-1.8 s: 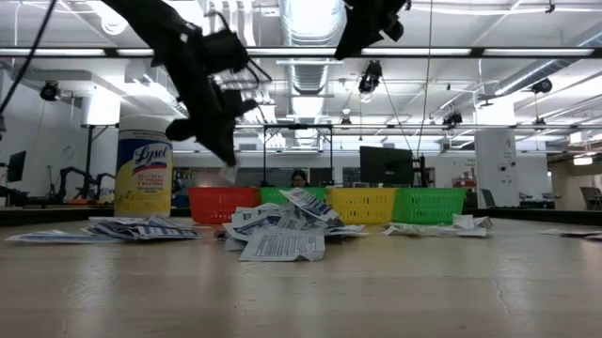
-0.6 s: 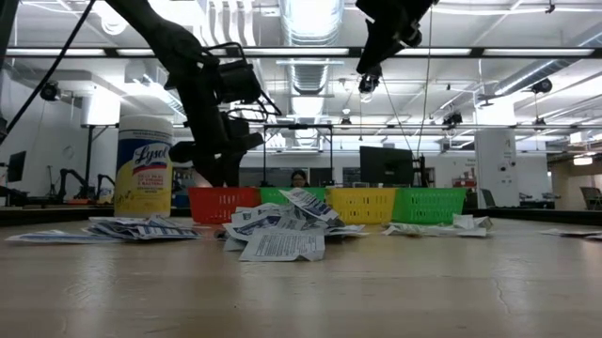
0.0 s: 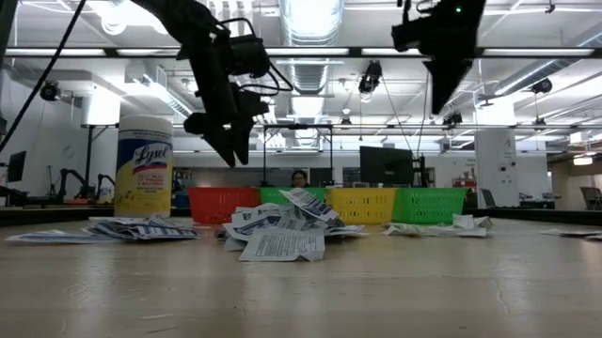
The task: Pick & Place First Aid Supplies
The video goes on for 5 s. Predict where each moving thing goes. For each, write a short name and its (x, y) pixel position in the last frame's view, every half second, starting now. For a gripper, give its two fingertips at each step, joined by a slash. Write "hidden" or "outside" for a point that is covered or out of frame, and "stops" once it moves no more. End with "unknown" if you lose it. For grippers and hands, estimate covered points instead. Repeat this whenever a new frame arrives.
white wrapped bandage: (569, 233) (569, 233) (569, 233) (569, 233) (569, 233) (569, 233) (569, 233) (576, 231) (582, 219) (571, 145) hidden
robot's left gripper: (232, 164)/(244, 163) (242, 129)/(252, 125) (262, 83)/(269, 72) (253, 68)/(259, 57) (250, 77)/(256, 66) (250, 76)/(256, 65) (251, 75)/(256, 64) (251, 73)/(257, 61) stops
robot's right gripper: (439, 116)/(439, 116) (568, 152)/(568, 152) (583, 158)/(583, 158) (585, 165)/(584, 173) outside (597, 223)/(592, 224) outside outside outside (558, 144)/(558, 144) outside

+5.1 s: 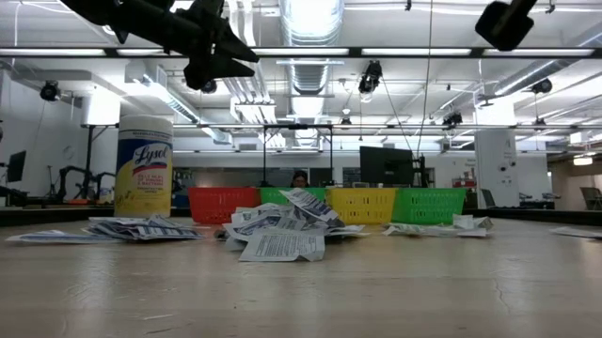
white wrapped bandage: hidden (413, 39) (371, 47) (314, 49) (282, 48) (278, 48) (280, 51) (280, 52) (279, 58) (249, 112) (235, 154)
robot's left gripper: (253, 71)/(258, 58) (254, 69)/(259, 56) (263, 44)/(266, 28) (264, 46)/(267, 30) (266, 54)/(270, 39) (271, 60)/(276, 46) (277, 62)/(281, 49) (279, 56)/(279, 56) (278, 61)/(278, 61) (248, 114)/(248, 114) (228, 162)/(228, 162)
robot's right gripper: outside (436, 15)/(436, 15) (367, 52)/(367, 52) (305, 50)/(305, 50) (280, 50)/(280, 50) (279, 49)/(279, 49) (279, 53)/(279, 53) (280, 54)/(280, 54) (289, 61)/(290, 60) (330, 94)/(332, 91) (361, 78)/(363, 76)

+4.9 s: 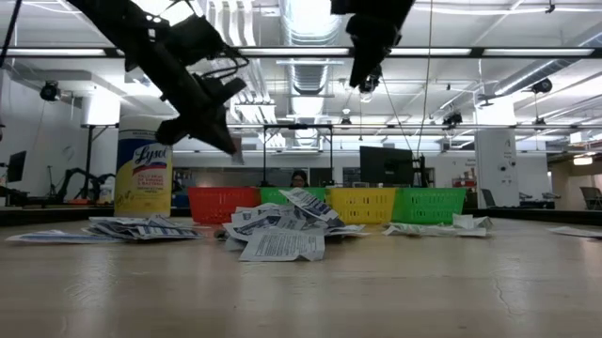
white wrapped bandage: (236, 149) (231, 174) (231, 187) hidden hidden hidden hidden hidden hidden hidden hidden
robot's left gripper: (233, 153)/(233, 153) (227, 182)/(227, 182) (227, 196)/(227, 196) (226, 196)/(226, 196) (225, 193)/(234, 191) (262, 95)/(268, 89) (274, 57)/(276, 48) (255, 57)/(255, 47) (244, 62)/(244, 52) stops
robot's right gripper: (354, 85)/(357, 83) (386, 55)/(389, 55) (402, 44)/(404, 47) (405, 47)/(407, 49) (406, 48)/(408, 50) (452, 79)/(451, 81) (516, 91)/(514, 96) (542, 105)/(541, 113) (557, 141)/(561, 150) (571, 182)/(574, 184) (565, 217)/(569, 215)

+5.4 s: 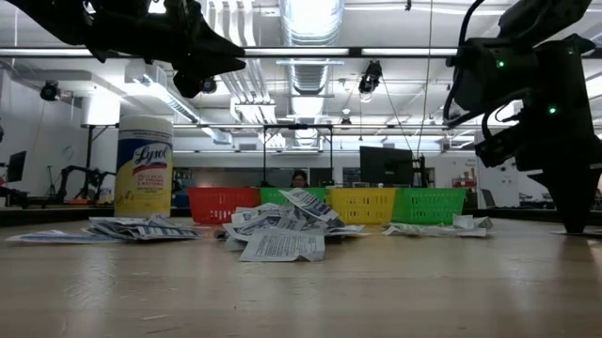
white wrapped bandage: (578, 234) (578, 233) (578, 232) (576, 233) (575, 233) (573, 234) (557, 220) (494, 157) (430, 93) (373, 55) (326, 54)
robot's left gripper: (244, 63)/(244, 52) (244, 62)/(244, 52) (244, 62)/(244, 52) (244, 62)/(245, 52) (244, 62)/(245, 51) (244, 62)/(245, 51) (245, 61)/(245, 50) (246, 56)/(246, 45) (249, 57)/(248, 45) (269, 45)/(269, 34) (286, 66)/(287, 55)
robot's right gripper: (578, 237)/(579, 233) (575, 235)/(575, 234) (558, 220)/(558, 220) (564, 220)/(565, 220) (568, 225)/(573, 223) (569, 243)/(575, 241) (565, 239)/(565, 239) (523, 193)/(523, 193) (417, 55)/(417, 55) (362, 52)/(362, 52) (314, 46)/(314, 46)

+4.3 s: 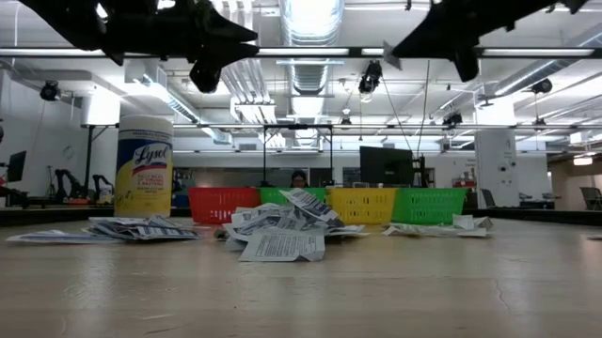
white wrapped bandage: (392, 55) (345, 54) (297, 54) (285, 57) (285, 59) (268, 104) (227, 155) (232, 174) (237, 184) hidden hidden
robot's left gripper: (259, 47)/(258, 36) (282, 58)/(282, 48) (291, 71)/(293, 61) (291, 69)/(293, 61) (291, 70)/(291, 69) (269, 118)/(269, 118) (221, 163)/(221, 163) (228, 187)/(228, 187) (233, 195)/(233, 195) (231, 176)/(243, 172) (252, 96)/(259, 91)
robot's right gripper: (392, 55)/(392, 55) (328, 47)/(328, 47) (298, 46)/(298, 46) (287, 48)/(287, 48) (289, 50)/(289, 50) (321, 68)/(326, 69) (364, 77)/(367, 76) (370, 80)/(372, 79) (374, 81)/(375, 81) (408, 96)/(408, 95) (529, 115)/(524, 117)

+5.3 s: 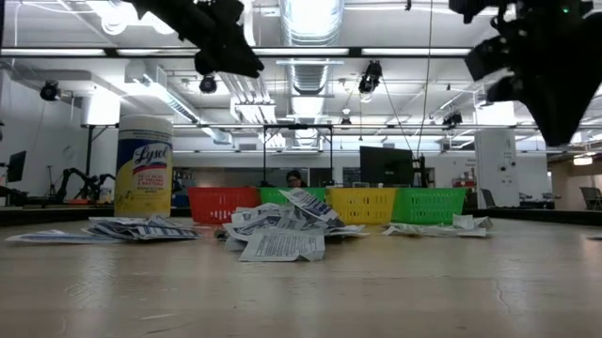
robot's right gripper: (565, 145)/(558, 146) outside/(594, 179) outside/(598, 202) outside outside outside outside outside outside outside outside

